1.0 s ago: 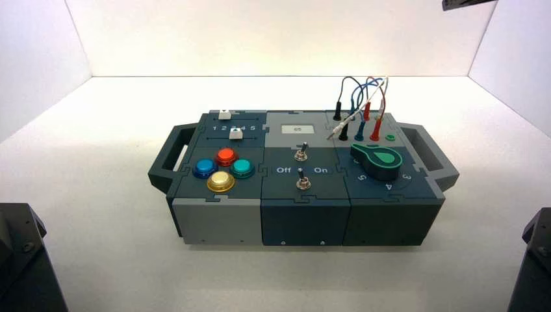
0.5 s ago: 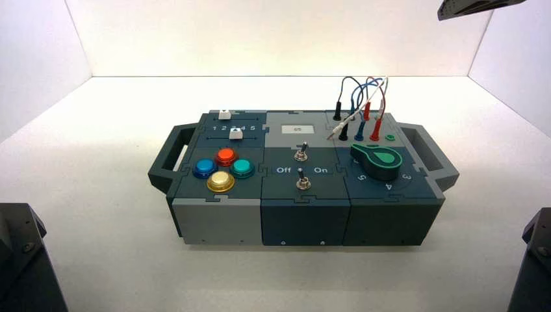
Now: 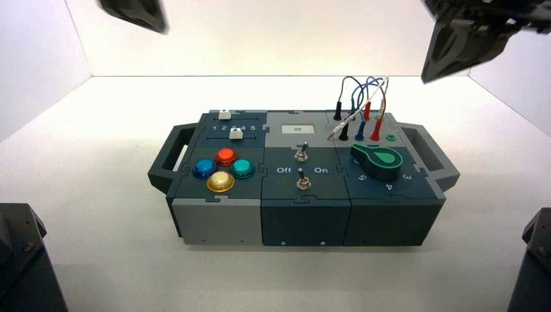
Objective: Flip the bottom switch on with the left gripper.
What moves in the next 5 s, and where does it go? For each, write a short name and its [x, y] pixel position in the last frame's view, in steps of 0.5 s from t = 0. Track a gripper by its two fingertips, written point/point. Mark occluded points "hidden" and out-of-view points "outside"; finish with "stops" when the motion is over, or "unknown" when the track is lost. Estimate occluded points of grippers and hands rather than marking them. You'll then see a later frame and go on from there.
robot's left gripper: [154, 26]/[155, 26] [203, 40]/[203, 41] [202, 70]/[202, 70] [246, 143]/[246, 144] [259, 168]/[260, 168] [283, 172]/[283, 172] [289, 174]/[289, 175] [289, 178]/[289, 178] [291, 180]/[291, 180] [297, 176]/[297, 176] [298, 179]/[298, 179]
robot's right gripper: [432, 76]/[432, 76] [421, 103]/[421, 103] [418, 118]/[418, 118] [417, 118]/[417, 118] [416, 120]/[416, 120] [417, 132]/[417, 132] [419, 149]/[419, 149] stops

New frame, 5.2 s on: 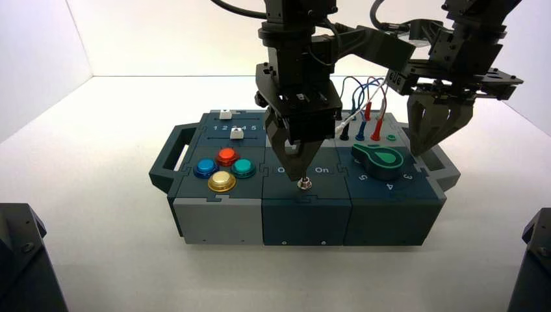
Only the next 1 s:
robot's left gripper: [300, 177]/[300, 177] [293, 180]/[293, 181] [271, 176]/[271, 177]

